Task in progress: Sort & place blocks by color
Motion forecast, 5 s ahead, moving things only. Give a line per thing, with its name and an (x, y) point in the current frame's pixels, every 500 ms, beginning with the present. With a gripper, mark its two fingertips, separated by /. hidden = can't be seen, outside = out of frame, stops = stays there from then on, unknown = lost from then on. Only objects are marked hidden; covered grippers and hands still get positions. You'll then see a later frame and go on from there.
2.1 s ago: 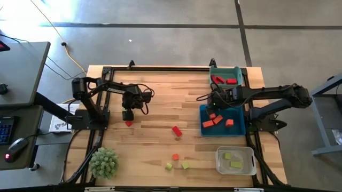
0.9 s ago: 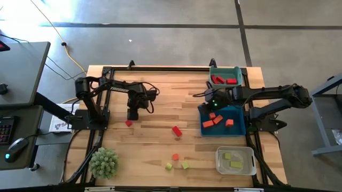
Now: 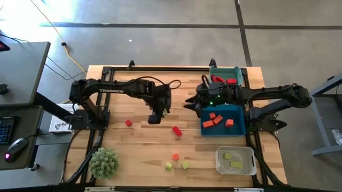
green rectangular block: (164, 112) (176, 110) (181, 108) (185, 106) (189, 105) (190, 106) (194, 113) (205, 138) (219, 156) hidden hidden
robot's left gripper: (163, 112)/(163, 116) (176, 111)/(176, 114) (183, 108)/(183, 112) (186, 106)/(186, 110) (187, 106)/(187, 110) (187, 104)/(187, 110) (181, 104)/(181, 113) (177, 105)/(177, 113) stops
robot's right gripper: (184, 106)/(186, 102) (182, 108)/(182, 100) (182, 108)/(182, 101) (182, 108)/(182, 101) (183, 107)/(183, 103) (183, 105)/(183, 102) (189, 115)/(190, 112) (197, 136)/(197, 133) (213, 156)/(214, 153) (228, 155)/(231, 153) (234, 158)/(237, 156)

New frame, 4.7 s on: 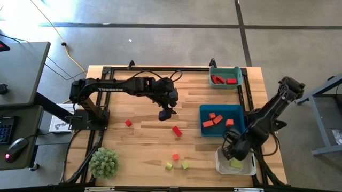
robot's left gripper: (176, 105)/(176, 114) (176, 105)/(176, 114) (170, 113)/(172, 121) (169, 121)/(171, 129) (171, 128)/(175, 137) (175, 138)/(178, 148) (175, 147)/(177, 156) (176, 151)/(178, 160) (175, 151)/(176, 160) (176, 153)/(177, 158) (179, 150)/(180, 154)
robot's right gripper: (231, 154)/(234, 152) (233, 159)/(236, 157) (233, 161)/(237, 156) (234, 162)/(237, 156) (229, 157)/(232, 151) (220, 147)/(224, 142) (219, 145)/(223, 140) (219, 145)/(223, 140) stops

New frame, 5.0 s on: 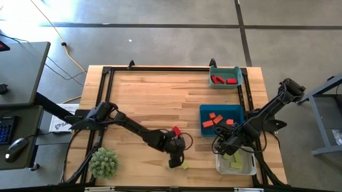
orange cube: hidden (185, 138) (189, 111) (190, 96) (190, 93) (192, 89) (193, 87) (194, 85) (193, 86) (194, 93) (201, 109)
robot's left gripper: (179, 150)/(180, 154) (186, 133)/(187, 137) (191, 113)/(191, 116) (191, 98)/(191, 99) (191, 96)/(191, 96) (194, 92)/(193, 92) (195, 90)/(195, 90) (196, 88)/(196, 88) (196, 87)/(196, 88) (193, 79)/(193, 81) (182, 85)/(184, 89)
robot's right gripper: (218, 143)/(222, 138) (213, 138)/(216, 133) (207, 129)/(210, 124) (193, 115)/(197, 109) (189, 99)/(194, 93) (188, 95)/(193, 88) (189, 90)/(194, 85) (191, 87)/(194, 84) (190, 88)/(193, 85) (192, 95)/(194, 92) (200, 112)/(202, 109)

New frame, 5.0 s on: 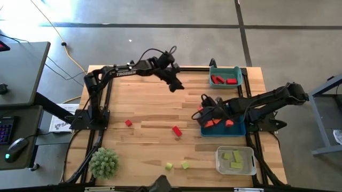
orange cube: (201, 109) hidden hidden hidden (231, 131) stops
robot's left gripper: (182, 85)/(184, 89) (181, 95)/(184, 101) (177, 105)/(180, 112) (171, 109)/(175, 117) (158, 111)/(163, 119) (147, 110)/(151, 118) (138, 95)/(141, 103) (134, 88)/(139, 96) (132, 95)/(137, 103) stops
robot's right gripper: (200, 112)/(202, 109) (214, 122)/(217, 119) (218, 123)/(221, 120) (217, 123)/(221, 117) (210, 127)/(214, 122) (188, 127)/(190, 122) (177, 117)/(178, 111) (176, 119)/(180, 113) (174, 126)/(180, 121) (173, 129)/(178, 124) (174, 134)/(180, 129)

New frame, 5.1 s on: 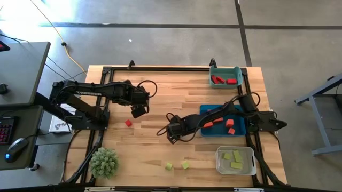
robot's left gripper: (135, 95)/(139, 103) (135, 95)/(138, 103) (138, 95)/(141, 104) (140, 94)/(143, 102) (139, 91)/(142, 99) (139, 90)/(143, 97) (146, 89)/(151, 96) (151, 88)/(155, 95) stops
robot's right gripper: (175, 134)/(180, 129) (178, 132)/(180, 130) (176, 126)/(179, 124) (182, 105)/(184, 102) (196, 83)/(198, 80) (215, 73)/(218, 71) (222, 74)/(225, 72) (224, 74)/(228, 72) (222, 74)/(225, 72) stops

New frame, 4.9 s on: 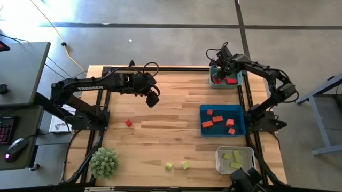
robot's left gripper: (151, 87)/(156, 94) (153, 94)/(158, 101) (157, 107)/(159, 115) (162, 123)/(162, 133) (167, 143)/(165, 153) (171, 155)/(168, 165) (171, 162)/(168, 171) (171, 163)/(168, 172) (171, 165)/(168, 172) (171, 165)/(170, 168) (172, 159)/(172, 160)
robot's right gripper: (221, 75)/(225, 71) (219, 74)/(224, 71) (212, 72)/(217, 69) (202, 79)/(208, 75) (197, 87)/(203, 84) (197, 90)/(202, 86) stops

